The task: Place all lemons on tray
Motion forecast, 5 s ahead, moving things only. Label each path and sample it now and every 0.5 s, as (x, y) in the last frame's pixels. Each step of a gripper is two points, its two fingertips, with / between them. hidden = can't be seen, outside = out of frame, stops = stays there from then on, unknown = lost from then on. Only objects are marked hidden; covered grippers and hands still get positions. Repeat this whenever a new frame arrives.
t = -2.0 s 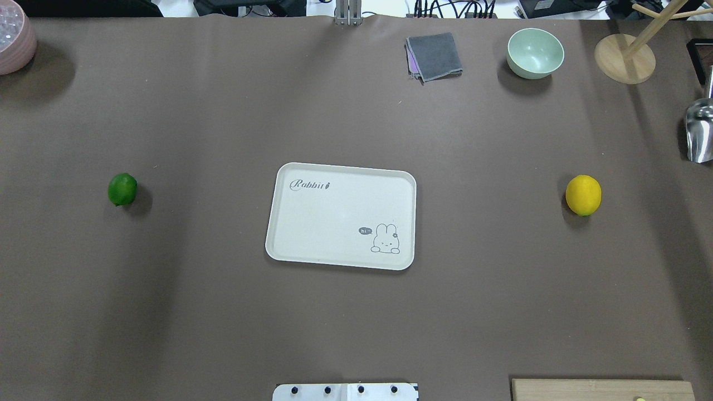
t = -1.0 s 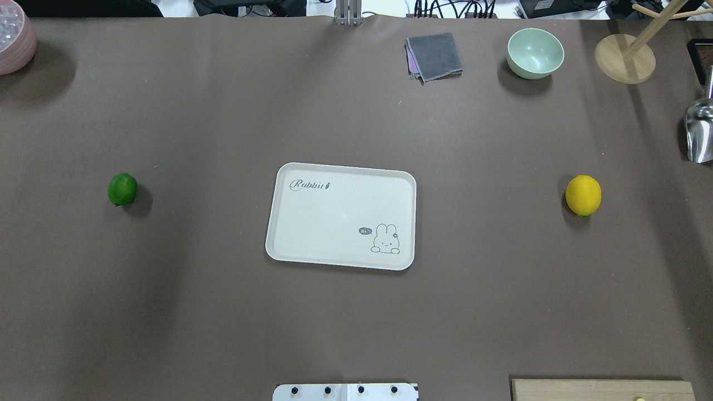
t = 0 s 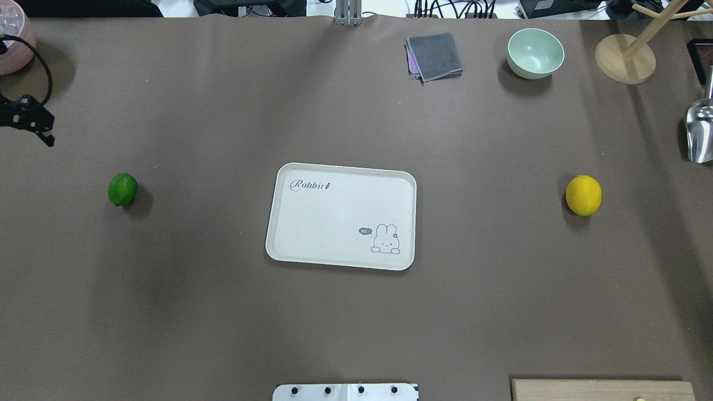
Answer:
green lime: (123, 189) (123, 189) (123, 189) (123, 189) (123, 189) (125, 190) (129, 190) (135, 181) (141, 166) (149, 152) (181, 156)
yellow lemon: (583, 195) (583, 195) (583, 195) (583, 195) (583, 195) (583, 195) (582, 195) (544, 187) (479, 172) (416, 159) (404, 182)
robot's left gripper: outside/(51, 146) (56, 150)/(105, 144) (63, 172)/(110, 164) (93, 190)/(137, 182) (102, 193)/(144, 188) (108, 194)/(146, 191) (119, 196)/(138, 195) (120, 194)/(140, 193) (121, 176)/(142, 176) (137, 156)/(159, 155) (170, 139)/(193, 137)
robot's right gripper: outside outside (643, 160)/(689, 166) (600, 178)/(641, 183) (574, 183)/(614, 187) (564, 192)/(604, 194) (564, 200)/(594, 201) (558, 186)/(585, 188) (496, 158)/(522, 160) (397, 164)/(425, 163) (364, 184)/(392, 183)

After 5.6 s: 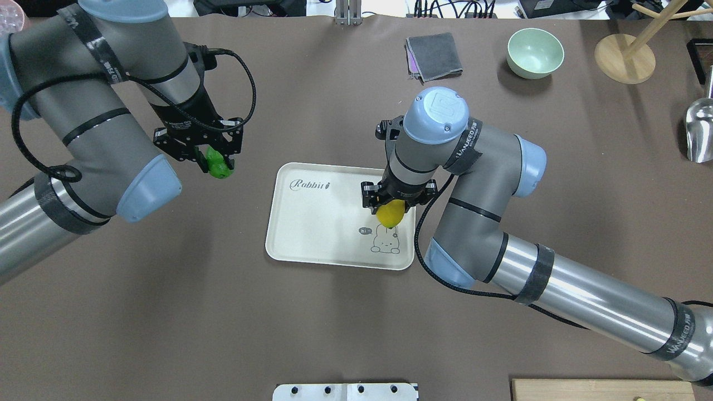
green lime: (218, 162) (250, 171) (280, 179) (295, 183) (301, 189) stops
robot's left gripper: (210, 169)/(233, 166) (244, 181)/(266, 178) (272, 187)/(293, 184) (289, 191)/(308, 188) (290, 192)/(313, 189) (257, 186)/(301, 180) (131, 188)/(178, 190) outside/(23, 199) outside outside outside
robot's right gripper: (373, 213)/(401, 211) (368, 218)/(409, 215) (441, 157)/(482, 161) (604, 98)/(652, 97) outside outside outside stops

